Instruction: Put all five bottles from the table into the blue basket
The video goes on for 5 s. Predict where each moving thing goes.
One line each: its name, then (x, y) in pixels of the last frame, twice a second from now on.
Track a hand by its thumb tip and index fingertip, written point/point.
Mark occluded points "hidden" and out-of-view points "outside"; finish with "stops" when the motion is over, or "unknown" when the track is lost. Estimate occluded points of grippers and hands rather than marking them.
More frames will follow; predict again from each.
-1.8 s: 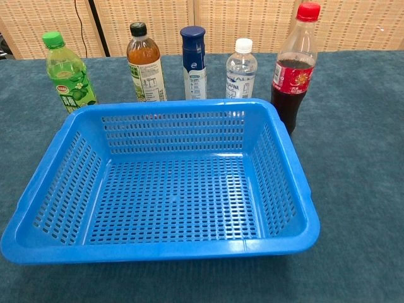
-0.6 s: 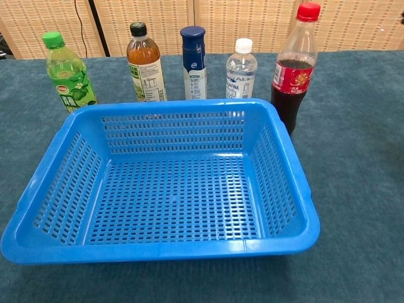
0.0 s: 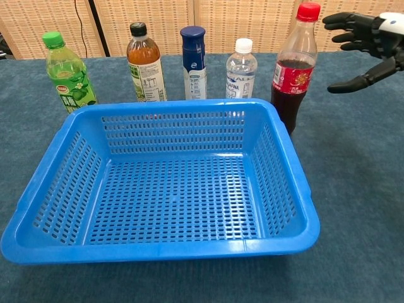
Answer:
Coca-Cola bottle with red cap: (293, 74) (293, 74) (297, 63) (285, 5) (266, 93) (270, 147) (266, 153) (238, 161) (231, 163) stops
right robot hand: (330, 89)/(324, 20) (283, 85)/(279, 31) (280, 63)/(284, 35) outside (252, 96)/(239, 60) (267, 148)/(226, 71) (290, 80)/(312, 15) (313, 49)/(319, 0) (290, 64)/(287, 15) (257, 83)/(253, 33) (231, 89)/(230, 46)

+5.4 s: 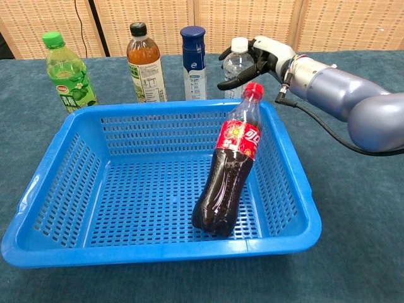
Coca-Cola bottle with red cap: (231, 163) (231, 163) (231, 163) (231, 163) (232, 164) (233, 164) (229, 165) (223, 168) (190, 190) (181, 194) (180, 194)
clear Aquafina water bottle: (237, 81) (249, 68) (258, 22) (262, 58) (270, 122) (282, 169) (266, 191) (256, 200) stops
right robot hand: (219, 86)/(220, 58) (228, 61)/(238, 45) outside (244, 101)/(230, 80) (255, 135)/(225, 103) (273, 193)/(218, 143) (273, 101)/(240, 48) (274, 28)/(269, 0) (242, 45)/(237, 3) (210, 55)/(211, 14) (187, 59)/(194, 25)

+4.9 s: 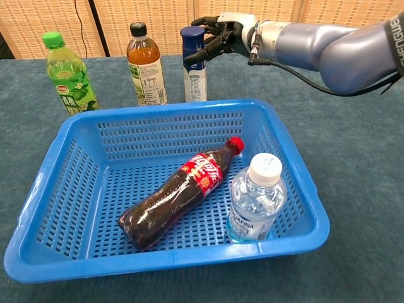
Coca-Cola bottle with red cap: (180, 194) (180, 194) (180, 194) (180, 194) (180, 194) (178, 195) (170, 198) stops
navy and white yogurt bottle: (195, 73) (199, 74) (210, 36) (216, 9) (227, 31) (241, 109) (241, 134) stops
right robot hand: (186, 61)/(192, 24) (189, 52)/(200, 29) (199, 30)/(210, 6) outside outside (245, 91)/(224, 66) (284, 96)/(241, 36) (361, 45)/(372, 0) outside outside outside
left robot hand: outside outside outside outside outside outside outside outside outside (24, 85)/(27, 19) (53, 88)/(56, 37)

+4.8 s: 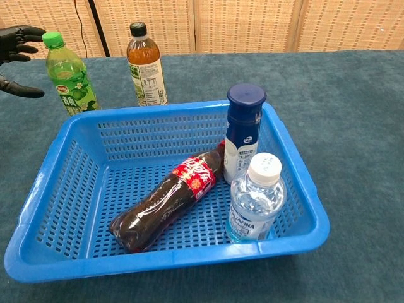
Coca-Cola bottle with red cap: (170, 198) (170, 198) (170, 198) (170, 198) (170, 198) (168, 195) (165, 187) stops
green tea bottle with green cap: (73, 84) (73, 81) (66, 61) (62, 13) (152, 80) (173, 143) (160, 191) stops
amber tea bottle with black cap: (147, 74) (147, 74) (147, 74) (147, 74) hidden (147, 74) (147, 74) (147, 74) (147, 74) (147, 74) (145, 65)
left robot hand: (43, 93)/(45, 33) (68, 80)/(71, 43) (61, 48)/(64, 24) outside (146, 69)/(187, 23) (161, 138)/(210, 84) (86, 47)/(105, 0) (30, 27)/(22, 3) (88, 50)/(80, 14) (133, 65)/(125, 27) (144, 56)/(146, 32)

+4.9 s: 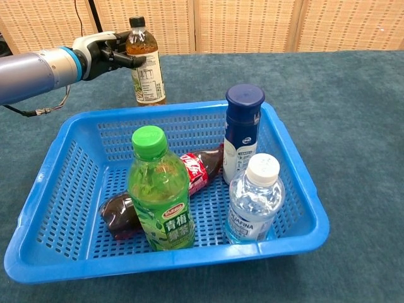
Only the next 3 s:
Coca-Cola bottle with red cap: (165, 187) (165, 187) (165, 187) (165, 187) (168, 192) (172, 199) (173, 199)
clear Aquafina water bottle: (254, 201) (254, 201) (254, 201) (254, 201) (259, 202) (264, 202) (263, 201)
navy and white yogurt bottle: (241, 135) (241, 135) (241, 135) (241, 135) (247, 146) (254, 161) (253, 160)
green tea bottle with green cap: (162, 191) (162, 191) (162, 191) (162, 191) (178, 190) (202, 189) (202, 189)
amber tea bottle with black cap: (146, 68) (144, 53) (139, 1) (145, 62) (146, 126) (143, 169) (143, 169)
left robot hand: (145, 60)/(146, 35) (143, 42)/(143, 19) outside outside (112, 84)/(153, 37) (79, 64)/(112, 6) outside

